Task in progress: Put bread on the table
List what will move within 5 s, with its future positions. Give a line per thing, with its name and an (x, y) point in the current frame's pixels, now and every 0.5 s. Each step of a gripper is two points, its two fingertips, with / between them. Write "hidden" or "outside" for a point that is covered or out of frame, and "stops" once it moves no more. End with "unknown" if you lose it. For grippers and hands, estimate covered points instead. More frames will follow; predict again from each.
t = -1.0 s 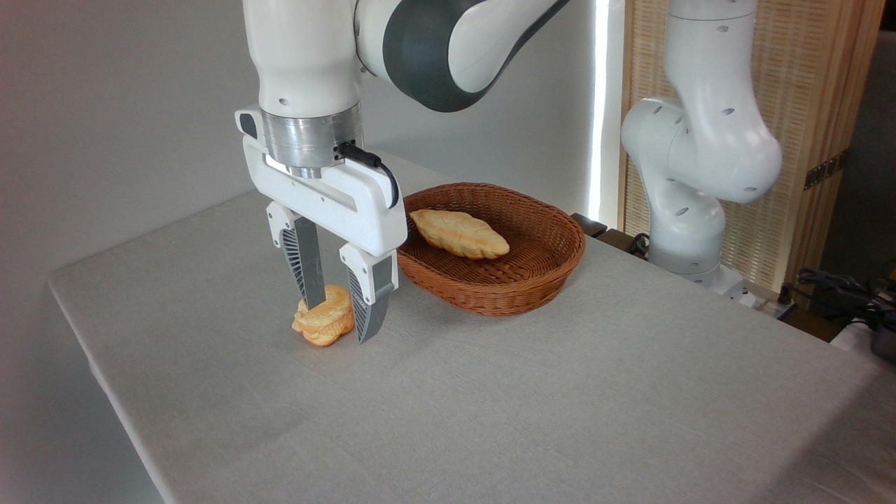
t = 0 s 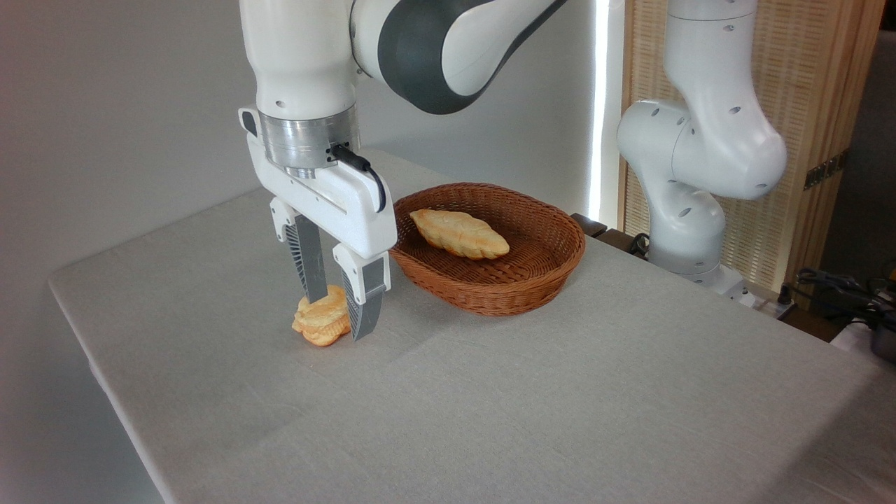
long braided bread loaf: (459, 234) (459, 234) (459, 234) (459, 234) (459, 234) (459, 234) (460, 235) (458, 229) (450, 212) (424, 230) (384, 299)
robot gripper: (357, 339)/(316, 301) (367, 288)/(350, 258) (399, 234)/(405, 195) (426, 217)/(442, 181) (444, 225)/(467, 193) (447, 244)/(471, 212) (448, 247)/(469, 219) (447, 237)/(465, 214) (442, 215)/(458, 195) (419, 233)/(431, 214) (386, 303)/(393, 280)

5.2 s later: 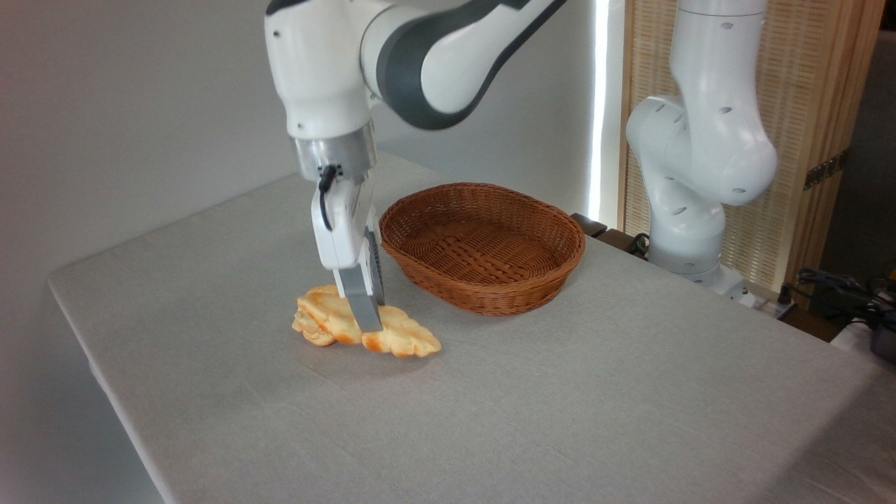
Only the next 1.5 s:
long braided bread loaf: (368, 326) (369, 338) (366, 352) (363, 356)

